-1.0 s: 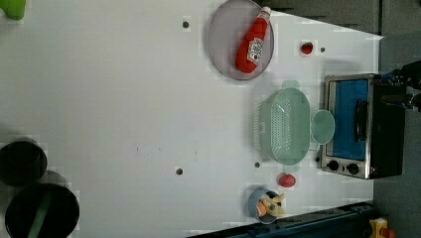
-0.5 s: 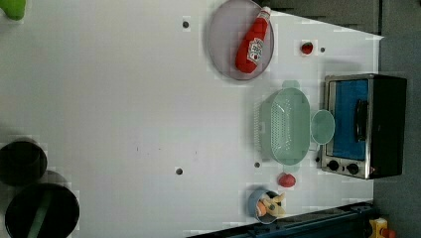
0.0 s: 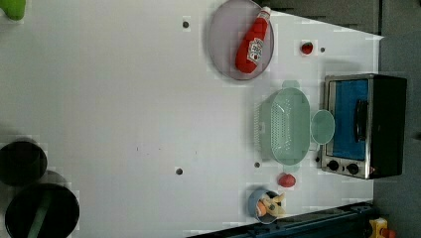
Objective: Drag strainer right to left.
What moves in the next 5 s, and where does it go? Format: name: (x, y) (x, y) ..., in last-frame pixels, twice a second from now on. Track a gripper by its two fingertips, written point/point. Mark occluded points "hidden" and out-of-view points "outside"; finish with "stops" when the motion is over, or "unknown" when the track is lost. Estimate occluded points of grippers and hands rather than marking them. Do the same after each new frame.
green oval strainer: (284, 126) (284, 126) (284, 126) (281, 129) (269, 135) (255, 135) (234, 133) (217, 129) (202, 133) (186, 137) (176, 134)
black robot gripper: outside (280, 122)/(291, 147) (275, 113)/(282, 139) (261, 116)/(265, 143) (246, 124)/(252, 151) (229, 124)/(232, 152) (211, 118)/(211, 149) (196, 113)/(199, 146) (179, 117)/(181, 151) (162, 121)/(164, 157) (154, 124)/(158, 159)

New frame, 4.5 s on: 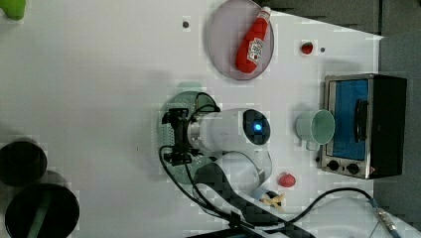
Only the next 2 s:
green oval strainer: (187, 137) (176, 134) (166, 131) stops
black robot gripper: (162, 121)/(164, 156) (154, 124)/(159, 159) (145, 127)/(153, 162) (191, 109)/(208, 140) outside

